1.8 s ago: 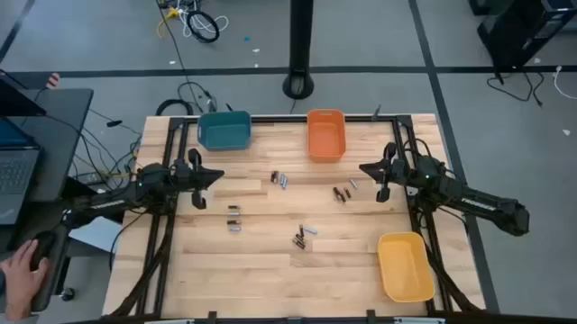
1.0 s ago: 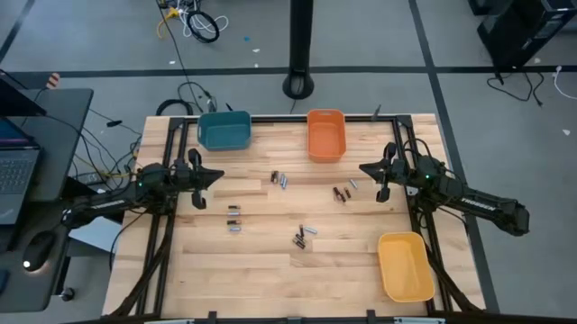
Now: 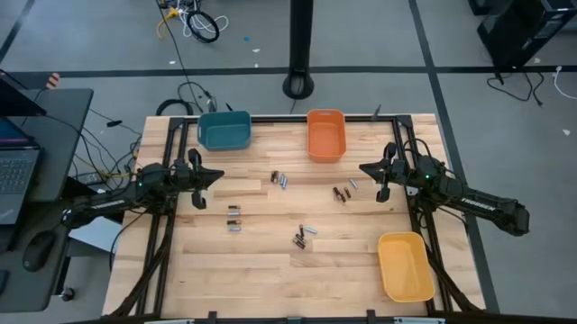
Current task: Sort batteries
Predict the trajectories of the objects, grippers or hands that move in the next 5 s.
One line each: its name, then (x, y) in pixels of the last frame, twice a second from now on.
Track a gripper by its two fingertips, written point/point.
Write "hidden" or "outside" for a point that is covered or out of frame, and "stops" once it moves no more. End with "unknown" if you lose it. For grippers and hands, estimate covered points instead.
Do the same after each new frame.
robot's left gripper: (225, 173)/(225, 174) (225, 173)/(225, 175) (225, 173)/(225, 174) (223, 171)/(224, 172) (221, 179)/(221, 180) (234, 188)/(234, 189) (230, 201)/(230, 202) (230, 206)/(230, 212) stops

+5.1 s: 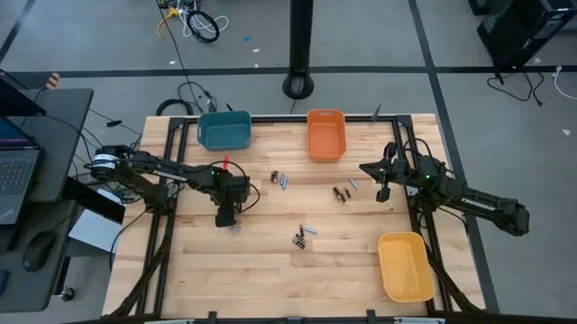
robot's left gripper: (232, 204)/(233, 212) (235, 205)/(235, 210) (235, 206)/(235, 209) (235, 206)/(235, 208) (244, 203)/(244, 205) (259, 181)/(260, 183) (279, 156)/(279, 158) (298, 138)/(298, 140) (310, 136)/(310, 138) (323, 137)/(323, 137) (321, 139)/(321, 139)

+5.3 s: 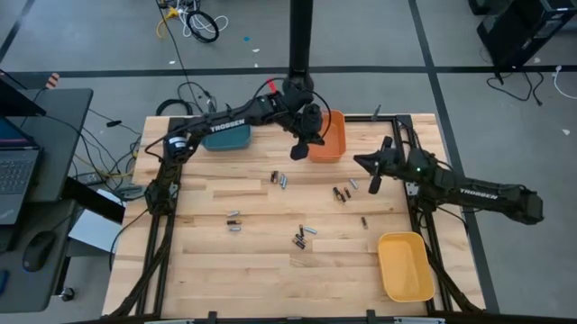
black and copper battery: (364, 222) (347, 226) (330, 231) (316, 234) hidden hidden hidden hidden hidden hidden hidden
robot's left gripper: (323, 144)/(323, 144) (301, 172)/(301, 172) (285, 202)/(285, 202) (283, 225)/(283, 225) (280, 234)/(280, 234) stops
robot's right gripper: (353, 159)/(353, 157) (343, 169)/(343, 167) (330, 189)/(331, 187) (326, 224)/(326, 220) (316, 241)/(321, 232) (318, 239)/(324, 230) (324, 236)/(330, 227) (330, 229)/(334, 220) (333, 223)/(336, 217) (335, 227)/(336, 222) (335, 226)/(335, 223)

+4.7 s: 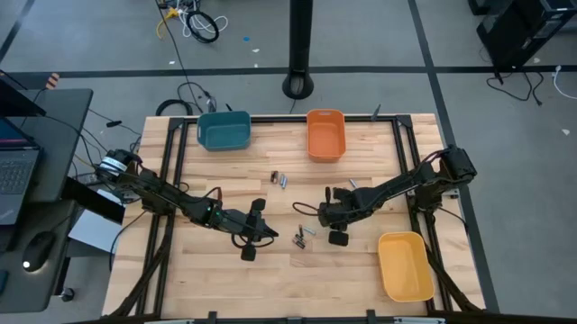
robot's left gripper: (279, 235)/(278, 236) (278, 235)/(278, 236) (278, 235)/(278, 236) (278, 234)/(278, 235) (281, 228)/(281, 229) (285, 215)/(285, 216) (287, 203)/(287, 203) (286, 189)/(286, 189) (286, 184)/(286, 184) stops
robot's right gripper: (335, 227)/(336, 222) (335, 225)/(335, 222) (334, 224)/(334, 221) (334, 220)/(334, 217) (324, 184)/(324, 181) (326, 128)/(326, 126) (323, 128)/(323, 125) (323, 139)/(323, 137) (323, 140)/(323, 137) (321, 140)/(321, 133) (313, 129)/(313, 127)

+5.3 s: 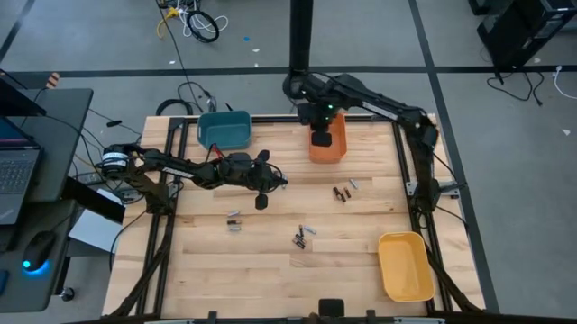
robot's right gripper: (312, 132)/(312, 132) (330, 159)/(330, 159) (340, 189)/(340, 188) (350, 179)/(353, 177) (353, 184)/(357, 180) (353, 184)/(358, 180) (353, 188)/(358, 183) (355, 187)/(356, 185) (354, 187)/(356, 185) (356, 185)/(358, 184) (362, 198)/(364, 196)

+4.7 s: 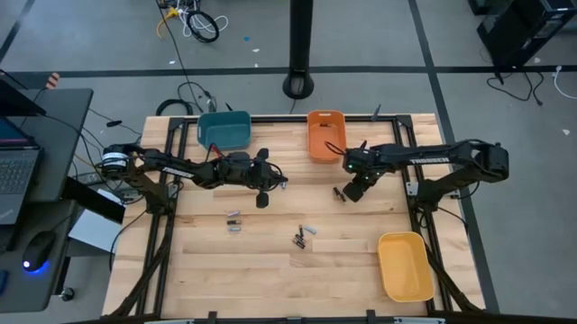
robot's left gripper: (288, 179)/(288, 180) (288, 179)/(288, 180) (288, 180)/(288, 180) (287, 180)/(287, 181) (287, 180)/(287, 181) (287, 180)/(287, 181) (287, 180)/(287, 181) (287, 180)/(287, 181) (288, 180)/(288, 180) (275, 181)/(275, 181) (255, 198)/(255, 198)
robot's right gripper: (358, 188)/(359, 186) (365, 207)/(367, 205) (381, 228)/(382, 226) (400, 255)/(401, 252) (394, 261)/(394, 258) (394, 256)/(394, 254) (396, 258)/(395, 253) (400, 259)/(400, 250) (402, 250)/(402, 249) (372, 221)/(372, 221) (332, 197)/(332, 197)

